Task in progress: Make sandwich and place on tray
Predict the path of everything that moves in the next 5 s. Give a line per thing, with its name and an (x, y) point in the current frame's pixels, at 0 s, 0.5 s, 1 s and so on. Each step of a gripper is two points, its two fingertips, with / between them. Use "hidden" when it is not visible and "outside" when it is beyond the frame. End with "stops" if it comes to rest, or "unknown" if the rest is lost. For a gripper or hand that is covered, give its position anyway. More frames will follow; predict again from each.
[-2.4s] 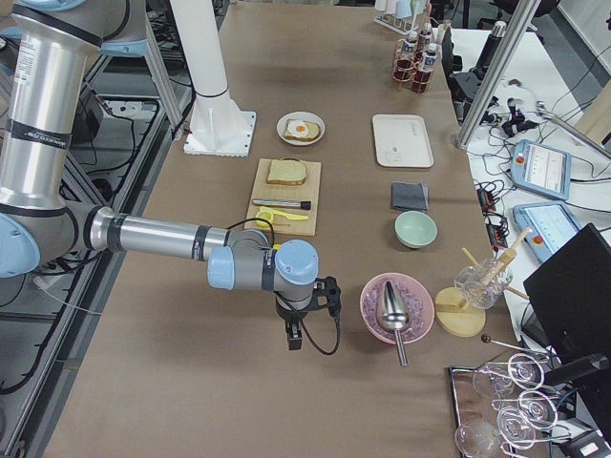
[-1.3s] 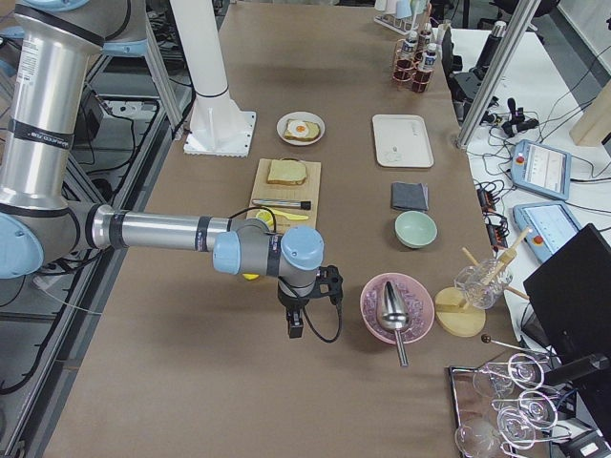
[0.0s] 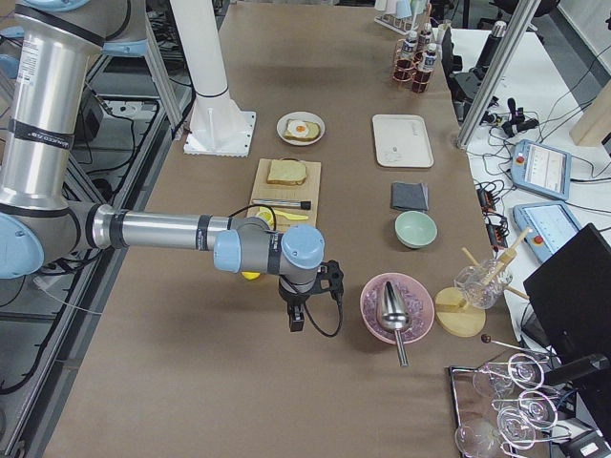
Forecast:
robot's left gripper: outside/(319, 4) outside/(318, 4) outside/(316, 5) outside/(316, 6) (320, 1)/(317, 6) outside outside (350, 8)/(344, 13) (340, 44)/(337, 48) (330, 73)/(328, 78) (318, 95)/(317, 100)
robot's right gripper: (289, 292)/(293, 324) (289, 292)/(293, 324) (288, 293)/(292, 325) (289, 292)/(292, 325) (297, 290)/(303, 322) (307, 273)/(316, 304) (318, 260)/(328, 292) (329, 244)/(335, 275) (330, 213)/(332, 240) (325, 184)/(323, 208) (312, 168)/(309, 190)

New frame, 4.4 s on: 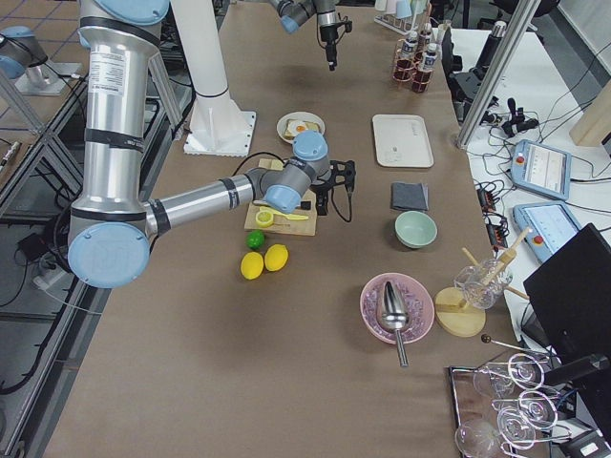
plain bread slice: (286, 172) (286, 172) (286, 172) (286, 172) (286, 172) (286, 172) (290, 165) (295, 155) (298, 141) (301, 126) (302, 120)
robot's left gripper: (331, 71)/(329, 75) (320, 93)/(318, 98) (316, 97)/(315, 102) (316, 97)/(314, 102) (316, 97)/(314, 102) (316, 97)/(315, 102) (316, 96)/(315, 101) (316, 95)/(314, 99) (314, 88)/(312, 93) (312, 83)/(310, 88) (312, 83)/(310, 87)
robot's right gripper: (326, 186)/(324, 211) (314, 168)/(311, 191) (301, 171)/(297, 190) (290, 176)/(287, 189) (286, 178)/(284, 187) (284, 179)/(283, 187) (286, 180)/(285, 181) (293, 159)/(293, 161) (299, 128)/(299, 129) (299, 123)/(298, 124) (298, 130)/(298, 130)

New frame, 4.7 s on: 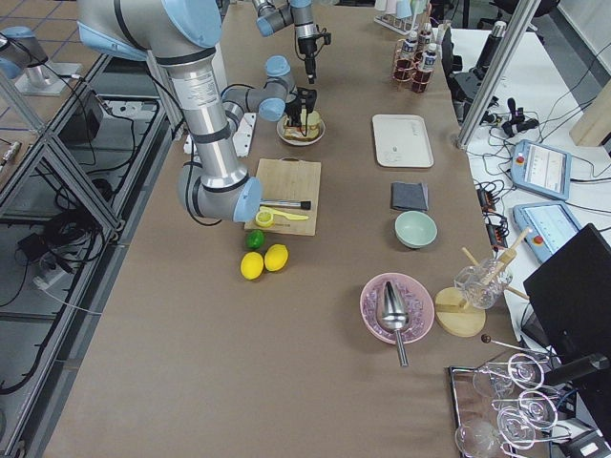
robot's left gripper: (312, 83)/(310, 87) (312, 83)/(310, 87) (312, 83)/(310, 87) (312, 84)/(310, 88) (310, 85)/(309, 90) (310, 89)/(308, 94) (311, 96)/(309, 102) (306, 104)/(304, 109) (304, 112)/(302, 115) (301, 116)/(299, 119) (299, 118)/(298, 121)
robot's right gripper: (299, 127)/(298, 128) (298, 130)/(297, 131) (300, 125)/(298, 133) (314, 116)/(310, 134) (345, 143)/(346, 162) (352, 211)/(362, 233) (328, 270)/(332, 300) (319, 286)/(319, 318) (319, 288)/(318, 321) stops

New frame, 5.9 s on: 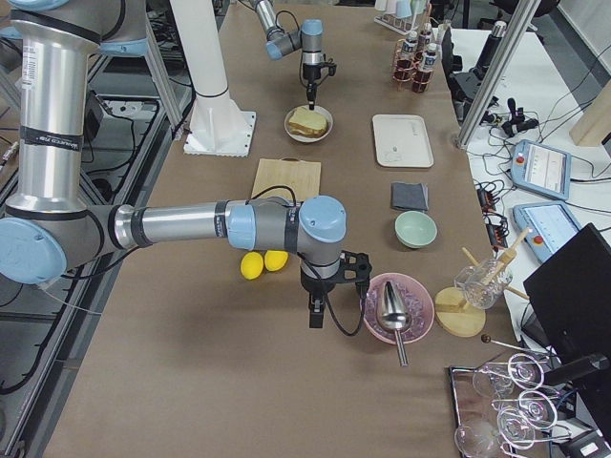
plain bread slice: (308, 119) (344, 116) (375, 118) (401, 124) (404, 129) (407, 133) stops
round white plate: (308, 123) (343, 120) (374, 123) (399, 129) (403, 134) (406, 138) stops
bread slice with fried egg: (307, 125) (343, 122) (374, 124) (400, 130) (404, 135) (407, 139) stops
robot's left gripper: (309, 113)/(309, 113) (340, 108)/(340, 108) (373, 109)/(373, 109) (392, 116)/(392, 116) (397, 121)/(397, 121) (398, 114)/(400, 120) (383, 95)/(385, 103) (358, 57)/(357, 65) (354, 14)/(350, 25) outside outside
robot's right gripper: (317, 291)/(316, 324) (317, 291)/(316, 324) (317, 292)/(316, 326) (318, 292)/(317, 325) (319, 291)/(318, 325) (318, 297)/(316, 330) (318, 298)/(316, 331) (317, 298)/(315, 332) (315, 300)/(312, 334) stops

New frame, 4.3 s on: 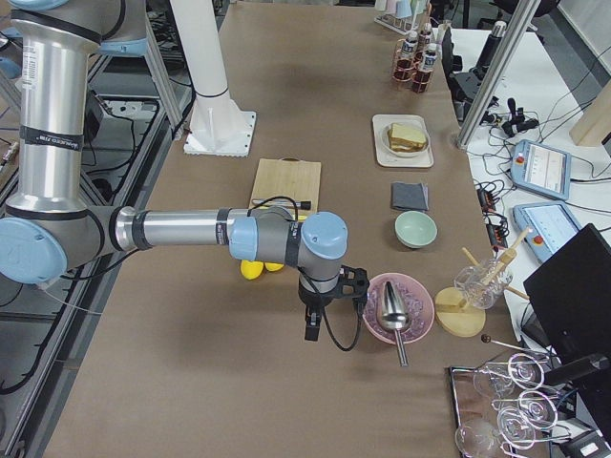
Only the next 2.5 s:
robot's left gripper: outside/(350, 4) outside outside outside stops

